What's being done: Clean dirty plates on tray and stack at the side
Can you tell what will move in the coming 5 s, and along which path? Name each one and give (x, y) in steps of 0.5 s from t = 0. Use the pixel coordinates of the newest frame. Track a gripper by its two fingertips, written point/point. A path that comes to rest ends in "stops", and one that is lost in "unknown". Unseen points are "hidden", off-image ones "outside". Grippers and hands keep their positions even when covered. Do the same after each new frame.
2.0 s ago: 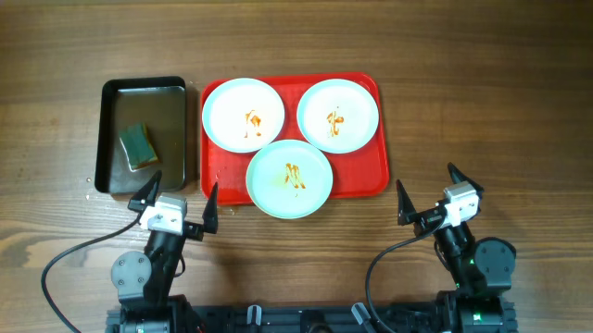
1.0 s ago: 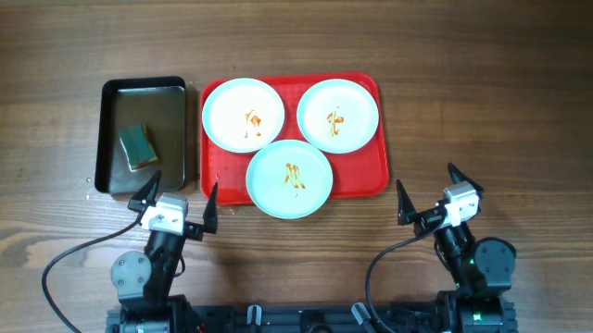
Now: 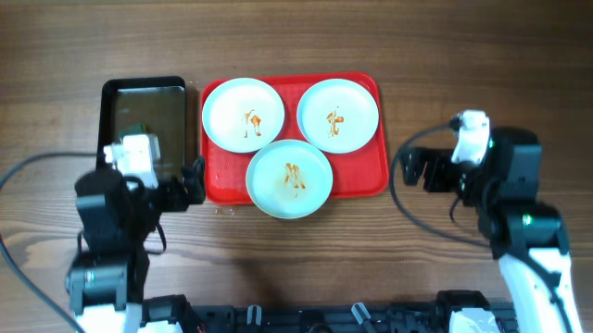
green and yellow sponge: (139, 146) hidden hidden (139, 146) (140, 147) (143, 149) (150, 142) (184, 143) (192, 146) (191, 148) (239, 152)
black water basin: (142, 135) (142, 135) (142, 135) (142, 135) (142, 135) (142, 135) (143, 135) (158, 137) stops
robot's left gripper: (151, 160)/(200, 159) (154, 156)/(202, 153) (148, 143)/(195, 133) (122, 136)/(159, 117) (122, 153)/(146, 136) (132, 151)/(151, 137) (144, 136)/(144, 136) (197, 148)/(197, 148) (187, 146)/(188, 146) (189, 149)/(191, 148) (204, 147)/(204, 147)
robot's right gripper: (400, 152)/(443, 152) (388, 150)/(426, 149) (336, 163)/(374, 150) (334, 164)/(373, 154) (334, 164)/(373, 155) (335, 164)/(373, 155) (335, 167)/(374, 158) (335, 167)/(374, 158) (337, 173)/(366, 167) (333, 174)/(340, 174) (327, 175)/(328, 175)

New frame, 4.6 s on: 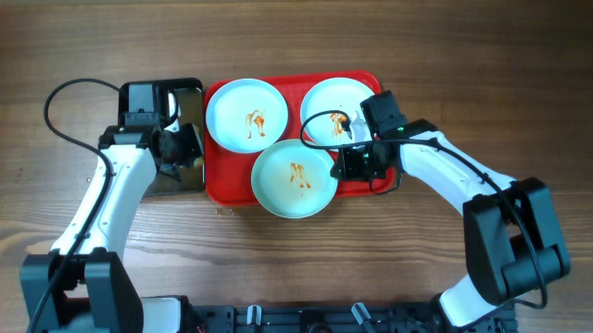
green and yellow sponge: (191, 148) (252, 153) (312, 157) (302, 165) (292, 173) (282, 181) (287, 180) (252, 173) (245, 165) stops
pale green plate: (294, 179) (291, 181) (288, 183) (288, 184) (288, 184) (287, 185) (286, 184) (283, 184) (295, 169) (325, 132) (320, 112)
robot's left gripper: (189, 149)/(191, 148) (212, 146)/(213, 146) (313, 158)/(313, 158) (320, 171)/(321, 171) (307, 180)/(307, 180) (284, 184)/(284, 184) (303, 186)/(303, 186) (251, 166)/(253, 166) (237, 162)/(240, 161) stops
robot's right gripper: (332, 173)/(338, 174) (328, 174)/(328, 175) (329, 174)/(329, 174) (329, 174)/(329, 174) (329, 174)/(329, 174) (328, 175)/(328, 175) (328, 176)/(329, 176) (321, 176)/(337, 178) (321, 180)/(322, 180) (369, 118)/(370, 118) (347, 99)/(347, 99)

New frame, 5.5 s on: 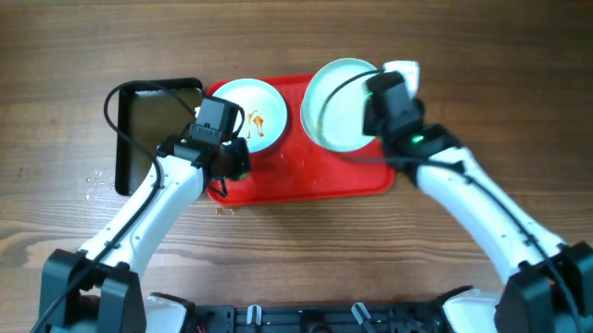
green and yellow sponge: (241, 165) (241, 165) hidden hidden (186, 139) (187, 144) (183, 154) (185, 152) (184, 150) (150, 81) (143, 66)
pale green plate: (343, 105) (449, 101) (434, 126) stops
pale blue plate: (341, 115) (341, 115) (341, 115) (341, 115) (341, 115) (341, 115) (341, 115) (336, 124) (325, 147) stops
robot's left gripper: (234, 161)/(236, 161) (234, 161)/(236, 161) (225, 154)/(225, 154) (166, 127)/(167, 127) (193, 137)/(193, 137) (190, 145)/(190, 145) (182, 156)/(184, 155) (181, 156)/(186, 155) (182, 152)/(182, 152) (155, 93)/(155, 93) (146, 75)/(146, 75)
robot's right gripper: (388, 103)/(388, 103) (489, 134)/(489, 134) (435, 144)/(450, 155) (362, 149)/(381, 150) (349, 138)/(375, 139) (350, 138)/(374, 139) (351, 131)/(375, 141) (363, 138)/(366, 140) (361, 162)/(362, 162) stops

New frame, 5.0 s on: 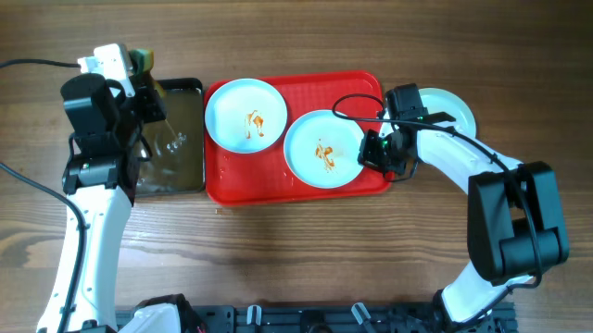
green and yellow sponge: (141, 63) (176, 115) (287, 129) (318, 139) (309, 151) (314, 156) (302, 150) (290, 154) (253, 148) (216, 143) (200, 142)
pale blue plate: (324, 149) (324, 149) (322, 153) (321, 154) (321, 154) (321, 154) (321, 154) (324, 151) (334, 140) (345, 128) (340, 111)
robot's left gripper: (146, 75)/(146, 75) (174, 115)/(174, 115) (299, 120)/(299, 120) (339, 147)/(339, 147) (319, 148)/(319, 148) (343, 174)/(343, 174) (295, 141)/(295, 141) (319, 174)/(319, 174) (291, 137)/(291, 137) (219, 144)/(220, 144) (190, 144)/(190, 143)
robot's right gripper: (361, 162)/(362, 163) (361, 162)/(361, 162) (358, 164)/(358, 164) (358, 164)/(358, 164) (358, 164)/(358, 164) (357, 164)/(358, 164) (356, 163)/(356, 163) (357, 164)/(357, 164) (355, 159)/(355, 159) (385, 132)/(385, 132) (389, 116)/(389, 116)

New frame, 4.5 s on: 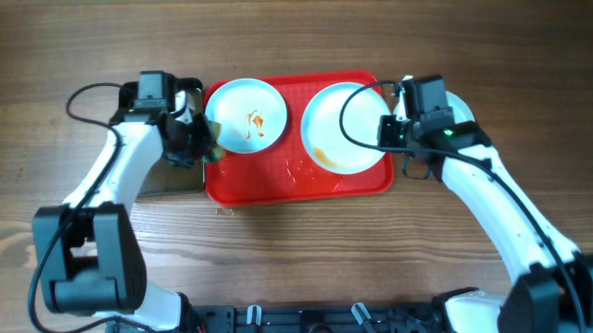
green and yellow sponge: (213, 142) (199, 142) (191, 142) (191, 142) (191, 142) (191, 142) (191, 142) (191, 142) (191, 142) (237, 134) (278, 145)
pale blue plate: (346, 128) (339, 110) (339, 91) (349, 79) (378, 103) (430, 121) stops
pale blue plate: (246, 116) (246, 116) (246, 116) (246, 116) (246, 116) (246, 116) (247, 117) (247, 124) (247, 131) (256, 152) (258, 157)
robot's left gripper: (214, 144)/(214, 144) (190, 144)/(190, 144) (189, 144)/(189, 144) (189, 144)/(189, 144) (189, 145)/(189, 145) (189, 145)/(189, 144) (189, 145)/(189, 144) (189, 145)/(189, 145) (189, 145)/(189, 145) (221, 141)/(222, 141) (282, 147)/(282, 147)
robot's right gripper: (390, 130)/(390, 130) (386, 115)/(387, 115) (377, 75)/(378, 75) (378, 76)/(378, 76) (439, 106)/(439, 106) (449, 122)/(463, 133) (324, 121)/(349, 118) (282, 124)/(304, 122) (282, 136)/(286, 137) (298, 160)/(299, 160) (298, 160)/(298, 160)

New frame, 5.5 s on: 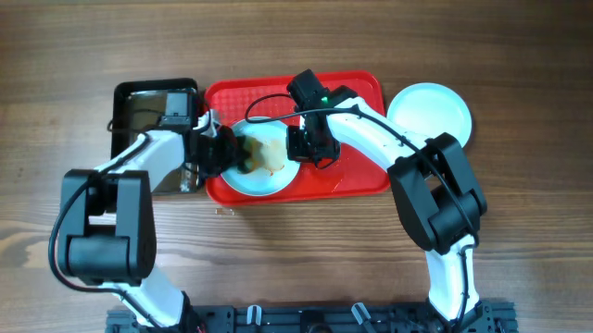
green and yellow sponge: (246, 154) (285, 163) (276, 162) (270, 163) (268, 165) (215, 155) (171, 143) (176, 146) (174, 145) (180, 147) (188, 150)
robot's left gripper: (248, 157)/(248, 157) (284, 165)/(285, 165) (274, 159)/(274, 159) (259, 165)/(260, 164) (261, 163)/(261, 162) (222, 147)/(222, 147) (168, 153)/(168, 152) (176, 148)/(177, 148) (188, 146)/(188, 146) (167, 142)/(168, 141) (160, 163)/(194, 149)
robot's right gripper: (298, 160)/(298, 160) (298, 160)/(299, 160) (299, 160)/(299, 160) (299, 160)/(299, 160) (299, 160)/(299, 160) (299, 160)/(299, 160) (299, 160)/(299, 160) (299, 160)/(299, 160) (299, 161)/(300, 161) (299, 161)/(300, 161) (324, 120)/(325, 120)

